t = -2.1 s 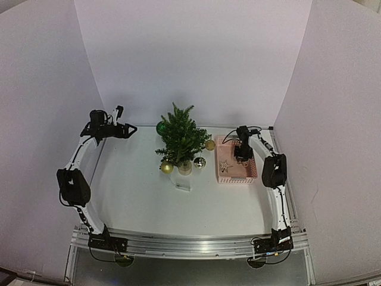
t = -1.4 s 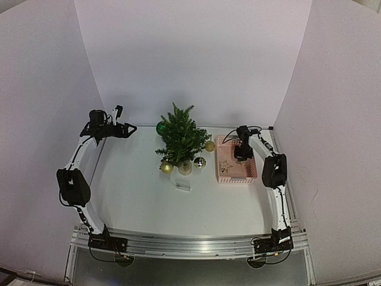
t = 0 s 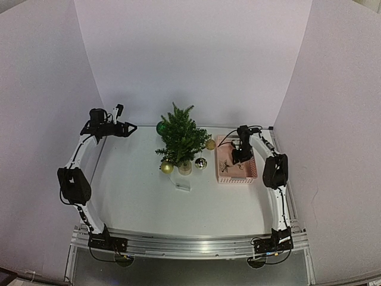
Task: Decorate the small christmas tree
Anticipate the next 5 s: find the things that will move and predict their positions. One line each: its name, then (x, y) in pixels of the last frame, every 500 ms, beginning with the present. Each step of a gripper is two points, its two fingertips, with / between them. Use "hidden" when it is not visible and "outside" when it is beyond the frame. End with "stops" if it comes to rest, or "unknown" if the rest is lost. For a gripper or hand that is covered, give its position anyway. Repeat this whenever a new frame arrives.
right gripper: (233, 164)/(236, 164) (233, 166)/(235, 166) (235, 169)/(238, 168) (233, 165)/(236, 165) (231, 163)/(234, 162) (231, 163)/(234, 163) (233, 165)/(236, 164) (234, 164)/(237, 163) (234, 160)/(239, 159) (235, 159)/(245, 158) (232, 160)/(244, 158)

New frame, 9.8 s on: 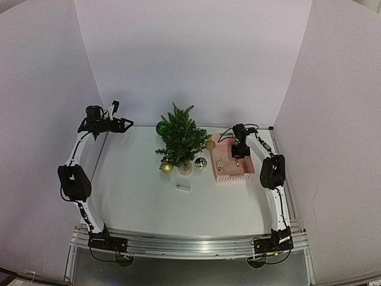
gold Merry Christmas sign: (236, 159) (237, 156) (240, 142) (243, 127) (215, 140) (189, 153) (182, 154) (178, 154) (182, 150) (182, 124) (176, 116)
left gripper: (133, 122)/(133, 123) (133, 122)/(133, 123) (129, 119)/(133, 123) (124, 115)/(133, 122) (147, 124)/(150, 135) (169, 134)/(167, 148) (172, 141)/(169, 154) (173, 143)/(171, 157) (170, 136)/(168, 157) (160, 129)/(165, 156) (165, 127)/(169, 148)
right gripper: (237, 159)/(239, 159) (237, 156)/(239, 156) (241, 142)/(242, 142) (245, 126)/(245, 128) (220, 139)/(220, 141) (195, 151)/(197, 155) (189, 152)/(190, 155) (185, 152)/(186, 154) (185, 145)/(186, 147) (186, 123)/(186, 125) (181, 117)/(181, 119)

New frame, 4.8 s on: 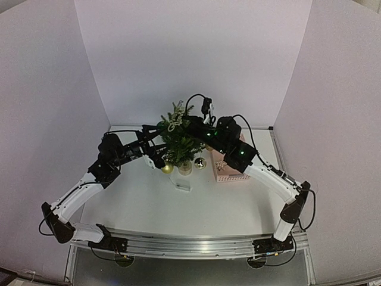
gold Merry Christmas sign: (177, 117) (175, 114) (174, 112) (174, 110) (169, 101) (164, 93) (161, 113) (174, 131) (181, 134) (183, 136) (184, 137)
left gripper: (165, 128)/(168, 145) (166, 126)/(170, 152) (167, 123)/(171, 158) (166, 121)/(170, 156) (161, 110)/(164, 127) (156, 100)/(157, 101) (151, 112)/(151, 114) (165, 127)/(165, 129) (171, 133)/(171, 134) (173, 135)/(173, 137) (174, 136)/(174, 138)
right gripper: (182, 117)/(182, 119) (180, 117)/(180, 119) (178, 116)/(178, 118) (177, 115)/(177, 117) (176, 117)/(177, 120) (177, 120)/(179, 124) (204, 125)/(204, 128) (198, 137)/(198, 139) (192, 135)/(193, 138) stops

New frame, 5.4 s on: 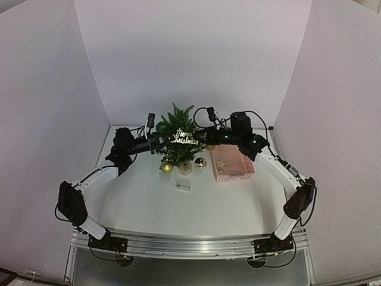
gold Merry Christmas sign: (185, 138) (185, 139) (186, 140) (186, 141) (185, 141) (186, 143) (186, 141) (186, 141) (186, 141) (187, 145) (202, 190)
left gripper: (175, 138)/(175, 139) (175, 140)/(175, 141) (176, 141)/(176, 143) (177, 143)/(177, 145) stops
right gripper: (192, 135)/(192, 136) (192, 136)/(192, 138) (192, 135)/(192, 137) (192, 135)/(192, 137) (192, 136)/(192, 138) (192, 135)/(192, 137) (193, 133)/(193, 137) (194, 134)/(195, 138) (198, 138)/(199, 140) (197, 141)/(198, 142) (198, 141)/(198, 143)

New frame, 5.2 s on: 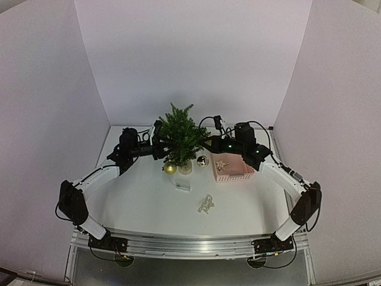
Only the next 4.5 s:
left gripper: (174, 142)/(176, 147) (167, 136)/(172, 145) (157, 137)/(164, 149) (146, 141)/(155, 155) (146, 140)/(155, 153) (145, 140)/(155, 151) (144, 140)/(154, 151) (145, 144)/(154, 156) (148, 153)/(155, 166) (150, 161)/(155, 176)
right gripper: (198, 141)/(198, 143) (208, 156)/(209, 158) (205, 181)/(212, 184) (199, 208)/(213, 210) (202, 206)/(214, 210) (204, 204)/(214, 208) (204, 205)/(215, 209) (205, 207)/(215, 210) (205, 206)/(214, 208) (205, 206)/(213, 207)

